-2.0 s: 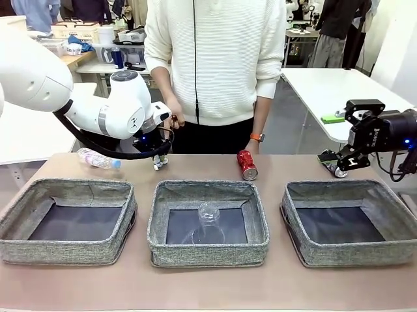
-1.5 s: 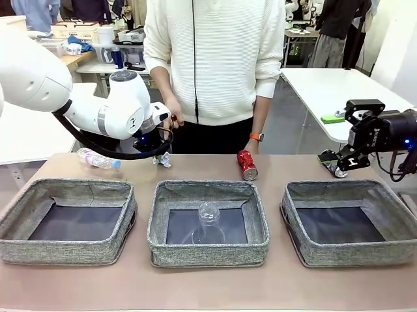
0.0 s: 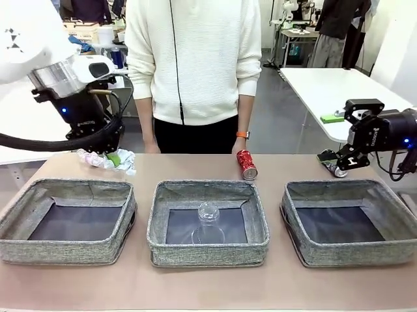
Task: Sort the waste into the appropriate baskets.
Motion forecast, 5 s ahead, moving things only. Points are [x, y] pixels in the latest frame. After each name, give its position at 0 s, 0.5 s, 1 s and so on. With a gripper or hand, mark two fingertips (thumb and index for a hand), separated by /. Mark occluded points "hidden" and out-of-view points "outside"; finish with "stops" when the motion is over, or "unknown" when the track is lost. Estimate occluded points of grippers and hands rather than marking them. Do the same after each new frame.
crumpled white paper: [120, 161] [151, 148] [209, 129] [220, 92] [219, 81] [218, 78] [218, 78] [218, 78] [218, 78] [215, 79] [213, 79]
hand on the left: [159, 157]/[154, 165] [161, 157]/[157, 165] [169, 158]/[165, 166] [178, 157]/[173, 166] [177, 157]/[173, 166] [177, 157]/[173, 166] [179, 149]/[178, 157] [182, 139]/[184, 145] [181, 132]/[183, 138] [165, 136]/[155, 143] [149, 141]/[127, 149]
hand on the right: [233, 157]/[237, 165] [236, 157]/[240, 165] [242, 157]/[246, 165] [249, 158]/[253, 166] stops
robot's left gripper: [116, 162]/[114, 162] [140, 152]/[136, 152] [208, 127]/[203, 128] [214, 93]/[210, 93] [211, 78]/[206, 78] stops

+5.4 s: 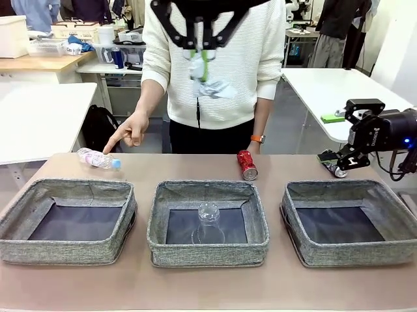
crumpled white paper: [211, 79] [134, 109] [73, 135] [75, 145] [74, 157] [74, 177] [83, 201] [87, 217] stops
hand on the left: [136, 144]/[104, 153] [135, 145]/[104, 154] [134, 145]/[103, 155] [135, 147]/[103, 157] [136, 148]/[104, 159] [137, 148]/[106, 160] [137, 147]/[107, 159] [146, 144]/[124, 155] [152, 152]/[141, 161] [155, 157]/[150, 164] [153, 156]/[148, 164]
hand on the right: [246, 158]/[250, 166] [245, 158]/[249, 166] [245, 158]/[249, 166] [245, 158]/[248, 166] [244, 159]/[248, 166] [244, 158]/[248, 166] [244, 158]/[248, 166] [242, 158]/[246, 166] [233, 157]/[237, 165] [228, 156]/[232, 164] [228, 156]/[232, 164]
robot's left gripper: [207, 81]/[203, 81] [86, 82]/[82, 83] [70, 137]/[66, 138] [70, 150]/[67, 151] [70, 164]/[67, 164] [65, 165]/[63, 164] [84, 163]/[53, 160] [88, 164]/[57, 164] [62, 129]/[56, 149] [39, 68]/[43, 109] [49, 64]/[50, 102]

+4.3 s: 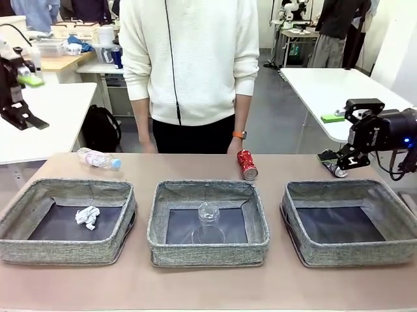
hand on the left: [156, 157]/[150, 164] [154, 156]/[149, 164] [155, 156]/[150, 164] [166, 157]/[161, 165] stops
hand on the right: [227, 156]/[231, 164] [228, 156]/[232, 164] [230, 156]/[234, 164] [236, 155]/[240, 163] [240, 151]/[246, 157] [235, 131]/[245, 145] [230, 111]/[244, 132] [230, 107]/[245, 129] stops
robot's left gripper: [40, 89]/[46, 126] [50, 63]/[50, 101] [43, 63]/[45, 103] stops
robot's right gripper: [318, 157]/[322, 120] [318, 157]/[322, 120] [318, 157]/[322, 120] [318, 157]/[322, 120] [318, 157]/[322, 120] [318, 157]/[322, 120] [318, 157]/[322, 120] [315, 157]/[312, 124] [284, 137]/[261, 126] [288, 141]/[262, 134] [272, 150]/[248, 146]

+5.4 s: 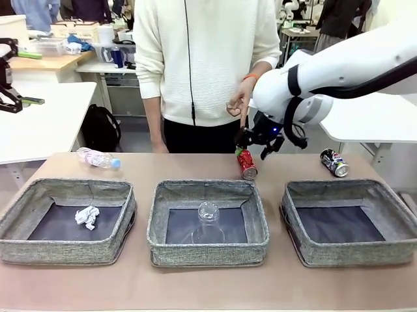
dented red soda can: [247, 165] [247, 165] [247, 165] [247, 165] [252, 164] [267, 157] [282, 150] [302, 149] [279, 136] [248, 101] [224, 61]
hand on the left: [167, 156]/[163, 165] [167, 157]/[163, 166] [167, 157]/[163, 166] [167, 157]/[163, 166] [167, 157]/[162, 166] [166, 157]/[162, 166] [166, 157]/[162, 166] [159, 157]/[154, 165] [153, 157]/[148, 165] stops
hand on the right: [229, 107]/[242, 130] [228, 108]/[241, 132] [227, 108]/[240, 131] [226, 108]/[239, 131] [225, 109]/[236, 131] [225, 115]/[229, 129] [224, 122]/[222, 128] [233, 150]/[236, 157] [231, 157]/[236, 164] stops
robot's right gripper: [261, 158]/[238, 153] [261, 167]/[238, 163] [257, 167]/[234, 163] [246, 169]/[244, 168] [249, 170]/[242, 169] [249, 170]/[246, 169] [267, 164]/[265, 164] [301, 158]/[298, 157] [282, 158]/[278, 157] [231, 113]/[227, 112] [220, 83]/[215, 82]

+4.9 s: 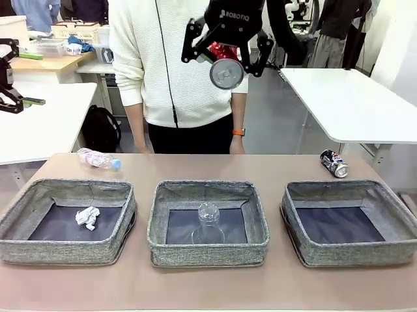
dented red soda can: [225, 64] [220, 52] [219, 50] [219, 50] [219, 50] [219, 50] [219, 50] [219, 50] [220, 49] [226, 43] [322, 98]
hand on the left: [150, 157]/[146, 164] [155, 157]/[151, 164] [161, 157]/[157, 165] [165, 157]/[161, 165] [167, 157]/[163, 165] stops
hand on the right: [230, 156]/[235, 164] [233, 155]/[237, 163] [235, 156]/[240, 164] [238, 156]/[243, 164] [247, 154]/[254, 163] [262, 149]/[278, 160] [278, 145]/[303, 158] [282, 144]/[308, 158] [283, 144]/[309, 158] stops
robot's right gripper: [221, 86]/[216, 85] [215, 74]/[210, 73] [216, 74]/[210, 73] [216, 74]/[210, 73] [216, 74]/[210, 73] [216, 74]/[210, 73] [216, 74]/[210, 73] [216, 74]/[210, 73] [216, 74]/[210, 73] [217, 73]/[212, 71] [320, 97]/[314, 96]

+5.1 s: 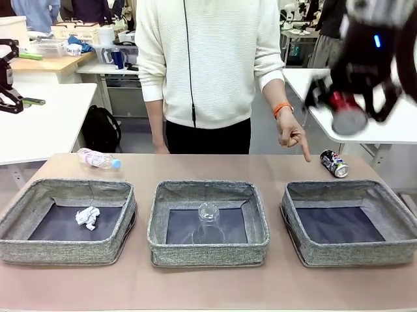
dented red soda can: [346, 112] [350, 145] [352, 175] [344, 195] [337, 214] [322, 220] [320, 218] stops
hand on the left: [169, 157]/[165, 165] [170, 157]/[165, 165] [170, 157]/[165, 165] [170, 157]/[165, 165] [169, 157]/[165, 165] [169, 157]/[164, 165] [164, 157]/[160, 165] [158, 157]/[154, 165] [156, 157]/[152, 165] [159, 157]/[154, 165] [175, 157]/[170, 165]
hand on the right: [283, 146]/[309, 161] [283, 145]/[308, 161] [283, 145]/[308, 161] [283, 145]/[308, 161] [283, 146]/[308, 162] [282, 145]/[306, 161] [264, 149]/[281, 162] [237, 156]/[242, 164] [236, 156]/[240, 164] [238, 156]/[243, 164] [246, 157]/[251, 164]
robot's right gripper: [334, 123]/[329, 121] [349, 184]/[344, 182] [348, 192]/[344, 191] [358, 208]/[350, 206] [364, 204]/[341, 197] [373, 200]/[333, 189] [350, 192]/[312, 173] [327, 154]/[314, 118] [304, 129]/[319, 83] [309, 130]/[318, 83] [308, 133]/[319, 86]

